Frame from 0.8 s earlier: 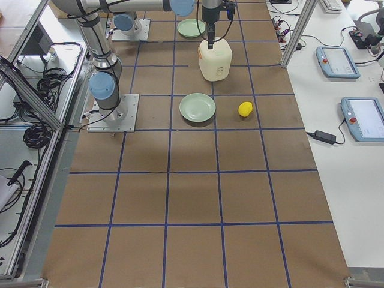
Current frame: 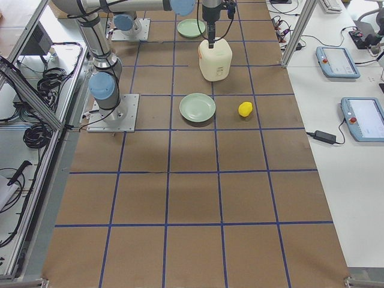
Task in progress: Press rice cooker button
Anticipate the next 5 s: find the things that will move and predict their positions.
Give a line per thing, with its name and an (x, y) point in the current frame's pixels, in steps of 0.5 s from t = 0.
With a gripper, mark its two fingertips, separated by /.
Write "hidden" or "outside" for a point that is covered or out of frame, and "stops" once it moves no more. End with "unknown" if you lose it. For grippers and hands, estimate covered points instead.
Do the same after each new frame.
black robot gripper: (211, 49)/(211, 47) (211, 47)/(211, 46) (211, 46)/(211, 45) (214, 45)/(214, 44) (221, 45)/(221, 44) (227, 45)/(227, 44) (228, 47)/(228, 46) (226, 49)/(226, 48) (225, 51)/(225, 50) (224, 53)/(224, 52) (223, 54)/(223, 52)

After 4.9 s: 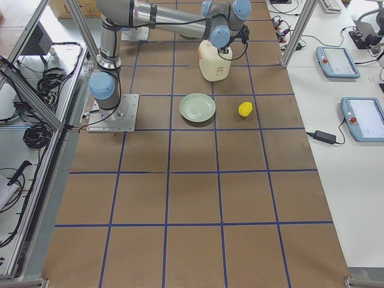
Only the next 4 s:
cream rice cooker lid: (215, 49) (215, 48) (215, 48) (215, 40) (214, 33) (213, 30) (212, 27) stops
black robot gripper: (223, 54)/(223, 53) (223, 53)/(223, 52) (223, 52)/(223, 51) (220, 46)/(220, 45) (217, 41)/(217, 40) (215, 41)/(215, 40) (213, 41)/(213, 40) stops

